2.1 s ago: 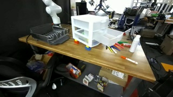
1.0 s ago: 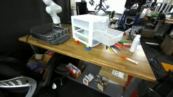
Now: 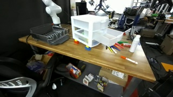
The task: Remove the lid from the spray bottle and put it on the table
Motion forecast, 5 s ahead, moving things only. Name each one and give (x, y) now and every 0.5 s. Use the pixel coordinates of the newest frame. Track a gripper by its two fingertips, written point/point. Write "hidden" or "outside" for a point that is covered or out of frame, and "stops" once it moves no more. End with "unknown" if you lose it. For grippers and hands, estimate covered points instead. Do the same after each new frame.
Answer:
gripper: (168, 12)/(154, 13) (164, 14)/(152, 15) (159, 19)/(148, 18) (153, 24)/(143, 22) (153, 24)/(143, 22) (152, 24)/(142, 22) (150, 25)/(141, 24) (151, 25)/(141, 24) stops

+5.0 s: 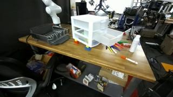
gripper: (152, 26)/(142, 24) (152, 26)/(142, 24) (153, 26)/(143, 25) (153, 26)/(143, 24) (151, 28)/(142, 26) (147, 31)/(138, 29) (146, 30)/(137, 29) (132, 38)/(124, 37) (132, 37)/(124, 36) (133, 36)/(125, 36) (134, 35)/(126, 35)

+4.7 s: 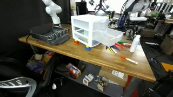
gripper: (133, 36)/(125, 36) (136, 34)/(128, 33) (140, 38)/(131, 37) (142, 38)/(133, 37) (143, 37)/(133, 36) (143, 37)/(133, 36) (144, 37)/(134, 36) (144, 37)/(134, 36) (142, 38)/(136, 37) (140, 38)/(136, 38) (140, 36)/(136, 36)

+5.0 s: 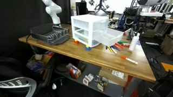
white bottle cap: (138, 34) (137, 35) (138, 35) (138, 35) (138, 36) (138, 38) (138, 40) (143, 47) (146, 55) (144, 57) (141, 58)
gripper: (140, 36)/(136, 36) (139, 37)/(135, 36) (140, 37)/(136, 36) (140, 36)/(136, 36) (141, 34)/(137, 33) (139, 38)/(135, 38) (140, 40)/(136, 40) (145, 49)/(141, 49) (151, 58)/(146, 57) (147, 59)/(142, 58) (144, 59)/(140, 59)

